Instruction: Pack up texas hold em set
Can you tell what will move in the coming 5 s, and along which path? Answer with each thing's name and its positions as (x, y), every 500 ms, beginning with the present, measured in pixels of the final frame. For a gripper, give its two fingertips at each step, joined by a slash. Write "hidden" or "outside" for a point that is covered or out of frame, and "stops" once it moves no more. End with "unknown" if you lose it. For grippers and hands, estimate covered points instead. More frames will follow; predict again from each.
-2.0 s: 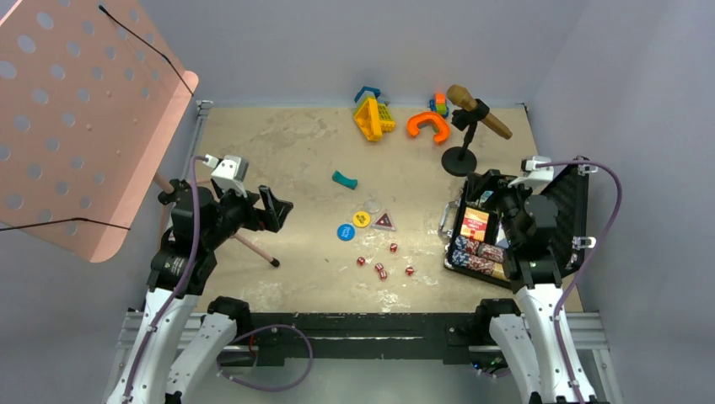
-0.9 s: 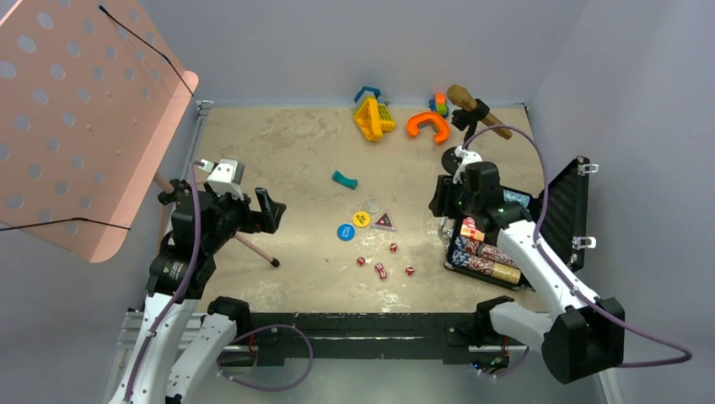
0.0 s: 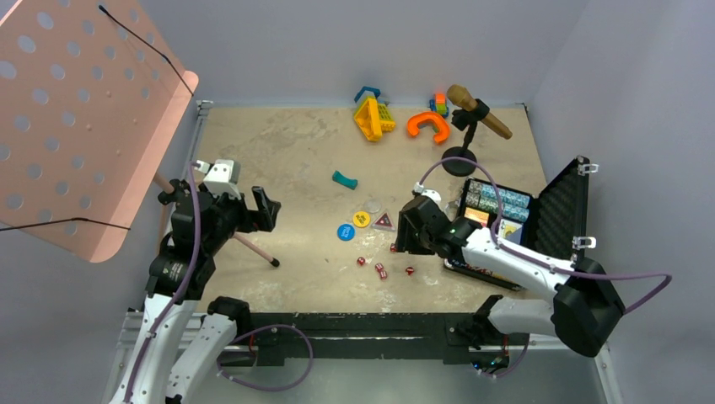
robot's right gripper: (396, 245)/(412, 246) (387, 250)/(401, 250) (388, 245)/(398, 246) (389, 246)/(396, 246) (392, 237)/(396, 237) (442, 205)/(446, 206) (480, 212)/(485, 214) (490, 215)/(495, 216) stops

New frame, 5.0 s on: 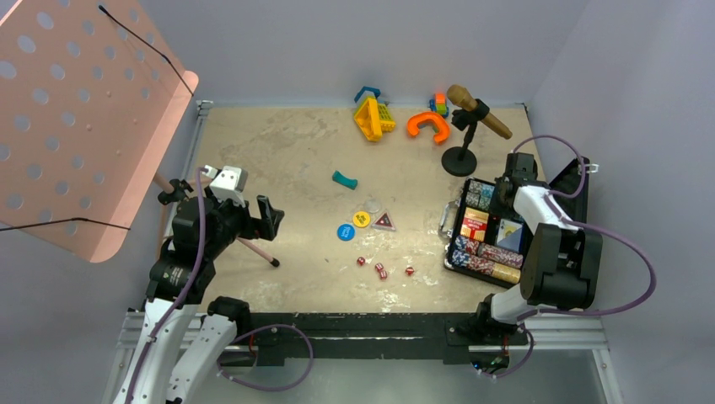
robot's right gripper: (494, 214)/(498, 215) (493, 214)/(498, 215) (493, 216)/(498, 217) (492, 217)/(497, 219) (491, 217)/(500, 220) (495, 210)/(506, 214) (461, 199)/(472, 201) (425, 243)/(435, 243) (406, 261)/(416, 258) (404, 273)/(414, 268) (403, 271)/(413, 267)

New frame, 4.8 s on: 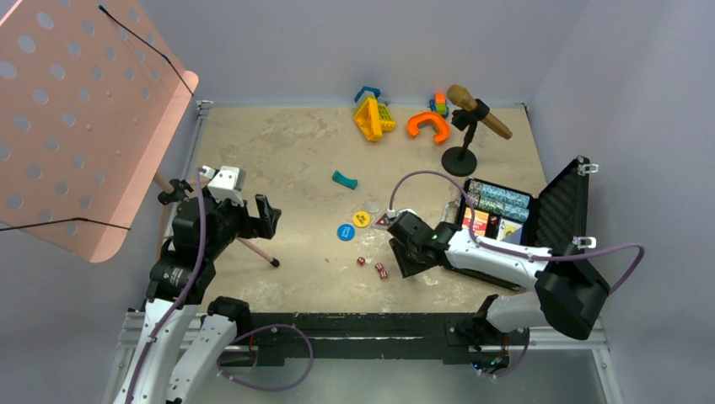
robot's right gripper: (403, 272)/(414, 268) (405, 272)/(412, 269) (406, 271)/(410, 270) (404, 268)/(408, 266) (441, 217)/(447, 217) (487, 211)/(492, 212) (492, 213)/(497, 214) (491, 217)/(496, 218) (491, 220)/(496, 220) stops

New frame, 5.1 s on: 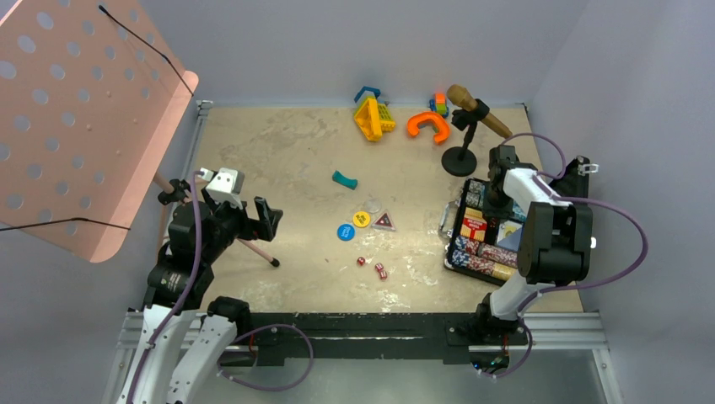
robot's right gripper: (491, 223)/(496, 223) (491, 222)/(497, 223) (489, 221)/(502, 223) (491, 211)/(502, 213) (423, 213)/(430, 212) (371, 253)/(378, 248) (357, 260)/(364, 253) (357, 262)/(363, 255) (358, 263)/(362, 258) (362, 250)/(365, 246) (460, 201)/(465, 201)

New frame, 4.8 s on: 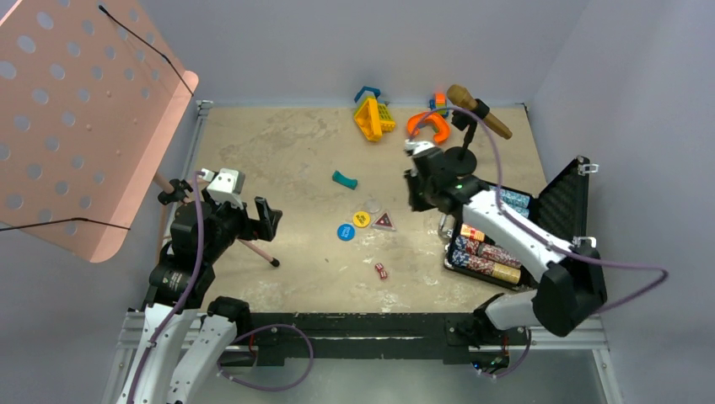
robot's right gripper: (411, 202)/(416, 201) (490, 209)/(495, 210) (491, 224)/(496, 225) (490, 225)/(495, 225) (493, 226)/(498, 226) (491, 227)/(496, 228) (491, 226)/(495, 226) (488, 226)/(498, 227) (489, 216)/(500, 217) (423, 214)/(431, 212) (381, 257)/(389, 254)

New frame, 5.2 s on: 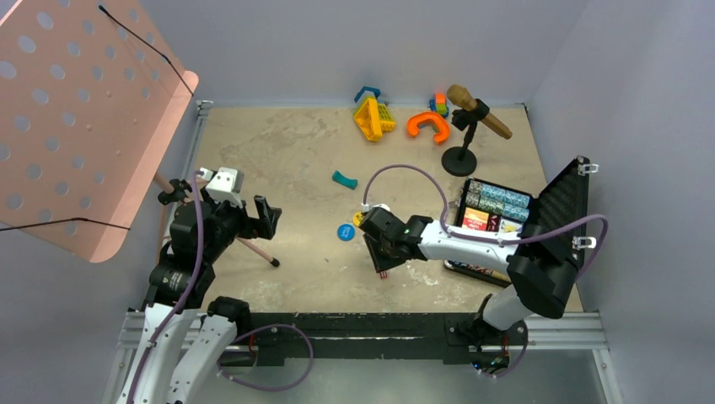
red die: (383, 275) (383, 275) hidden hidden hidden hidden hidden hidden hidden hidden (492, 233)
robot's right gripper: (376, 267)/(385, 264) (377, 272)/(385, 269) (377, 277)/(385, 274) (378, 278)/(385, 276) (376, 277)/(382, 274) (415, 217)/(421, 217) (491, 216)/(497, 218) (489, 226)/(494, 229) stops

